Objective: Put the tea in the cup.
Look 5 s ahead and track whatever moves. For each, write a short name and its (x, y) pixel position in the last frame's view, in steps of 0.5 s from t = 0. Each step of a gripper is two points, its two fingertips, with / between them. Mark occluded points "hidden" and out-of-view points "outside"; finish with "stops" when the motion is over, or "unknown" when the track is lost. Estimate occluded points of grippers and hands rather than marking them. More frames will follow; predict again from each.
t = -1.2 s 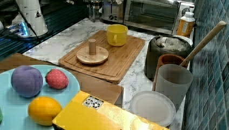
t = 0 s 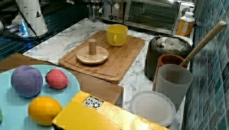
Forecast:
tea bag: (115, 3) (112, 9) (110, 19) hidden hidden hidden hidden hidden hidden hidden hidden
black robot gripper: outside (116, 7)/(118, 8) (113, 18)/(115, 18) (113, 20)/(119, 19) (114, 15)/(127, 12) stops

